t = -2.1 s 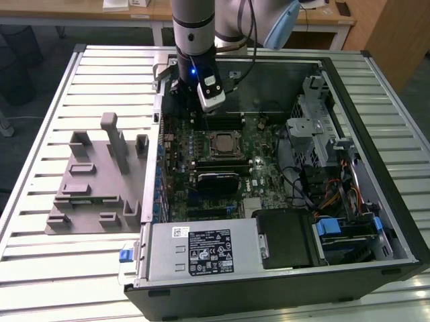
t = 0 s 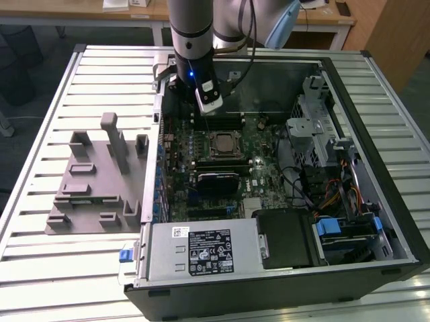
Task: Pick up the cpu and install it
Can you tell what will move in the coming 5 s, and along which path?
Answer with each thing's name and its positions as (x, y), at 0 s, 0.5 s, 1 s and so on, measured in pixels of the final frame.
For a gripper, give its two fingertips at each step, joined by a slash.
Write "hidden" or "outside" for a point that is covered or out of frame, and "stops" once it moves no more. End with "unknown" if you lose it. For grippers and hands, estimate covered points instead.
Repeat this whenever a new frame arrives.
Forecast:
thin metal CPU socket lever: (206, 121) (208, 121) (210, 121) (212, 122) (215, 123) (218, 124) (221, 125) stops
gripper: (186, 139)/(186, 139) (189, 138)/(189, 138) (195, 138)/(195, 138) (200, 138)/(200, 138) (201, 138)/(200, 138) (202, 139)/(201, 139) (204, 141)/(203, 141) (207, 142)/(207, 142) (210, 144)/(209, 144) (211, 146)/(211, 146) (213, 147)/(213, 147)

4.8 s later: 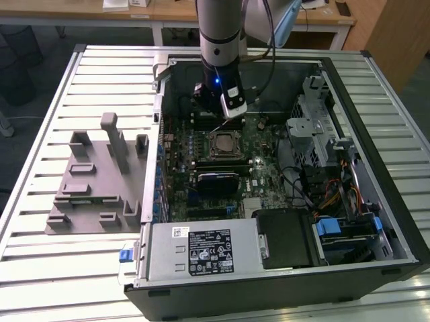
gripper: (213, 147)/(212, 147) (214, 147)/(214, 147) (216, 147)/(215, 147) (217, 148)/(217, 147) (217, 146)/(216, 146) (217, 145)/(216, 145) (217, 146)/(217, 146) (220, 146)/(219, 146) (222, 147)/(222, 147) stops

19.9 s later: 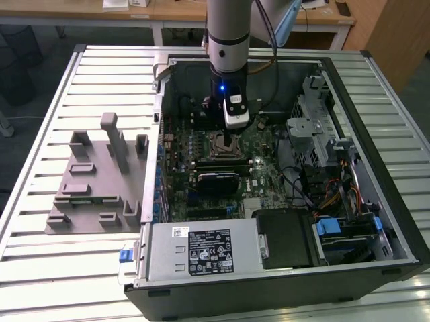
gripper: (223, 165)/(222, 165) (223, 165)/(223, 164) (224, 165)/(223, 165) (224, 169)/(224, 169) (225, 172)/(225, 171) (224, 173)/(224, 173) (224, 173)/(224, 173) (224, 174)/(224, 174) (224, 174)/(223, 174) (221, 174)/(220, 174) (216, 174)/(216, 174)

